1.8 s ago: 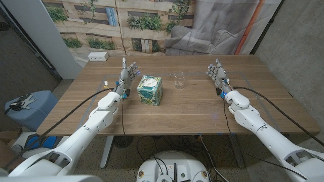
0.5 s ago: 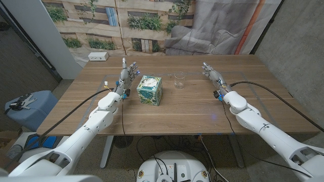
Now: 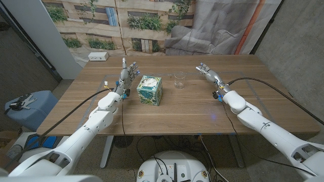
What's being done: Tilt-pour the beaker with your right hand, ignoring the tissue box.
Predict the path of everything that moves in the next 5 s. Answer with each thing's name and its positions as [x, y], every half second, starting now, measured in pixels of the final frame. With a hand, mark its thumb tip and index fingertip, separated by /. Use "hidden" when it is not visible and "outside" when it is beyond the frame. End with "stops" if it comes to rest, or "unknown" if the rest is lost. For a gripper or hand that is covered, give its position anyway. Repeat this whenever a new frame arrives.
right robot hand: [196, 68]/[201, 63] [190, 73]/[197, 64] [186, 77]/[194, 67] [183, 80]/[192, 69] [181, 83]/[190, 71] [178, 83]/[188, 72] [175, 83]/[186, 72] [173, 83]/[184, 71] [171, 82]/[182, 70] [172, 81]/[181, 71] [173, 80]/[180, 71]

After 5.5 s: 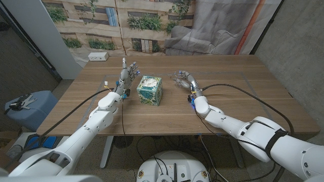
clear glass beaker: [180, 79] [180, 79] [181, 79] [183, 77] [185, 74] [188, 71] [191, 70] [192, 71] [193, 72] [194, 73] [195, 75]
right robot hand: [174, 79]/[179, 72] [174, 79]/[180, 71] [175, 78]/[180, 71] [177, 77]/[182, 69] [179, 74]/[184, 66] [181, 72]/[186, 64] [184, 72]/[187, 63] [186, 74]/[187, 64] [188, 76]/[188, 67] [190, 79]/[188, 69] [192, 82]/[189, 72]

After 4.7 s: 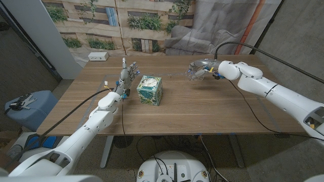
clear glass beaker: [194, 74] [196, 75] [197, 76] [199, 77] [200, 78] [200, 78] [199, 78] [198, 78] [196, 78] [193, 78] [191, 77]
right robot hand: [190, 80]/[189, 70] [193, 83]/[190, 73] [195, 85]/[191, 75] [197, 86]/[193, 77] [199, 87]/[194, 77] [199, 87]/[194, 78] [197, 87]/[193, 78] [196, 86]/[192, 77] [193, 85]/[191, 76] [191, 83]/[188, 75] [189, 81]/[186, 73]

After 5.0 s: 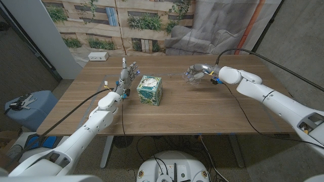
clear glass beaker: [191, 77] [190, 77] [189, 76] [188, 77] [186, 77] [184, 77] [183, 78] [183, 79] stops
right robot hand: [189, 81]/[186, 73] [187, 79]/[186, 72] [185, 78]/[185, 71] [183, 78]/[184, 70] [181, 77]/[183, 70] [179, 77]/[181, 70] [178, 77]/[181, 70] [178, 79]/[181, 71] [178, 80]/[181, 73] stops

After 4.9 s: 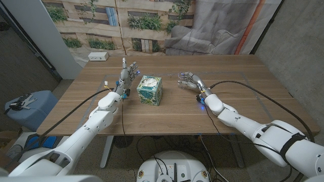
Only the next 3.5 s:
right robot hand: [178, 82]/[181, 74] [178, 82]/[182, 73] [178, 82]/[182, 73] [178, 81]/[184, 72] [181, 78]/[186, 69] [187, 72]/[191, 68] [196, 67]/[198, 67] [205, 63]/[204, 67]

